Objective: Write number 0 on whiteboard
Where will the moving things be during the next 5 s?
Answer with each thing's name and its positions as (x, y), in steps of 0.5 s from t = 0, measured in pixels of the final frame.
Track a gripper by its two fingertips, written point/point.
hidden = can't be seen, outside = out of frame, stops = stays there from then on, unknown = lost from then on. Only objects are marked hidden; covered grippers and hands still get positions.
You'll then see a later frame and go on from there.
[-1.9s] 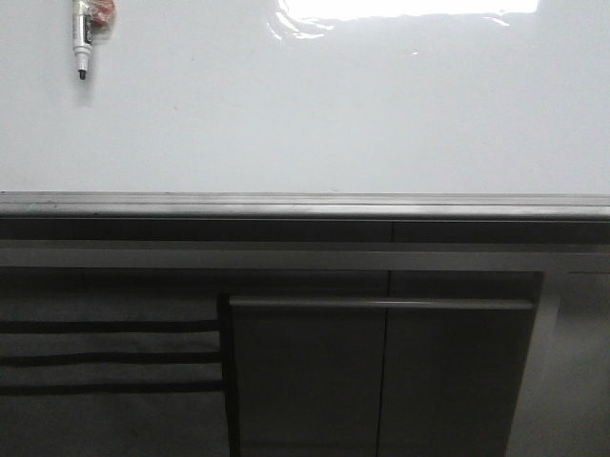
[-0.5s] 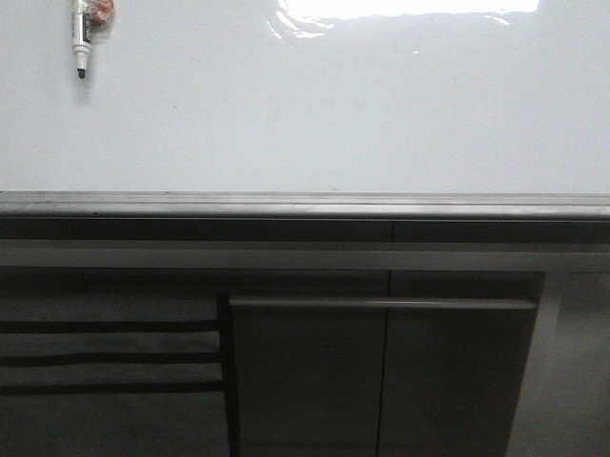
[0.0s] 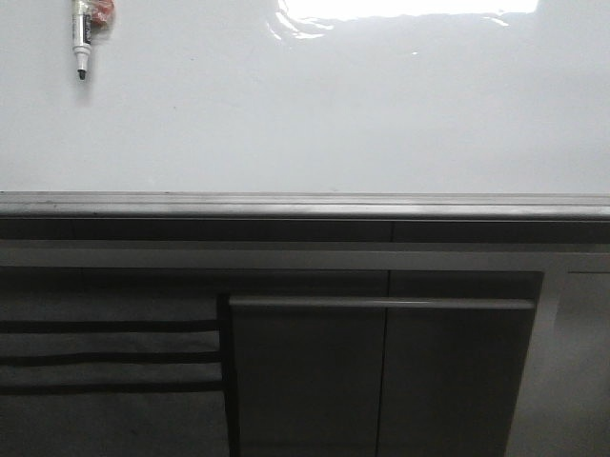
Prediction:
whiteboard marker with taped red magnet: (83, 13) (83, 13) (83, 13) (83, 14) (83, 14) (83, 15) (107, 25) (183, 50) (231, 61) (279, 48) (354, 29)
robot's left gripper: outside outside outside (57, 19)/(92, 18) (75, 30)/(108, 31) (69, 45)/(78, 46) (61, 31)/(68, 35) (155, 113)/(154, 122) (178, 111)/(177, 121) (179, 111)/(178, 120) (182, 108)/(181, 118)
robot's right gripper: outside outside outside outside outside outside outside (404, 57)/(411, 44) (282, 33)/(281, 5) (272, 31)/(272, 18) (273, 30)/(272, 20)

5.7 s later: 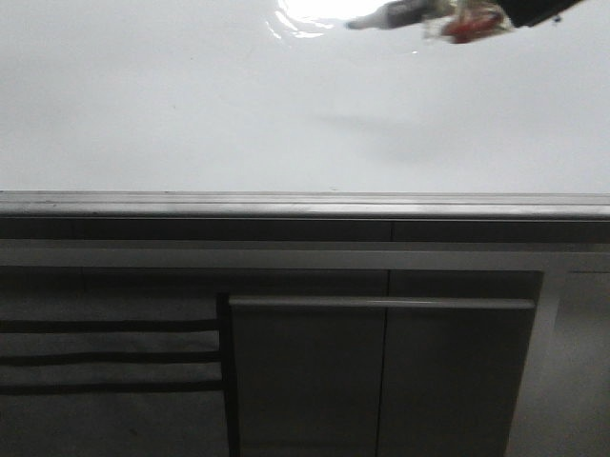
whiteboard marker with taped red magnet: (459, 3) (501, 70) (409, 45) (414, 70) (395, 129) (396, 59) (354, 12) (301, 71) (262, 63) (228, 39) (188, 27)
robot's left gripper: outside outside outside outside outside outside outside (166, 73)/(171, 133) (213, 81)/(226, 131) (219, 96)/(222, 108) (107, 43)/(118, 46)
robot's right gripper: outside (543, 43)/(553, 48) (444, 31)/(457, 34) (418, 32)/(431, 35) (425, 101)/(437, 103) (400, 22)/(413, 25) outside (330, 41)/(329, 28) outside outside outside

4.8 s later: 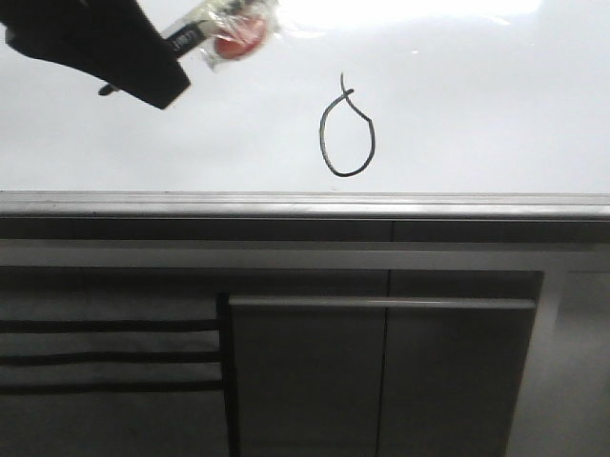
whiteboard marker with taped red magnet: (207, 25) (159, 31) (112, 37) stops
robot's left gripper: (161, 72)/(168, 79) (100, 66)/(111, 67) (87, 76)/(117, 79) outside outside outside outside outside outside stops

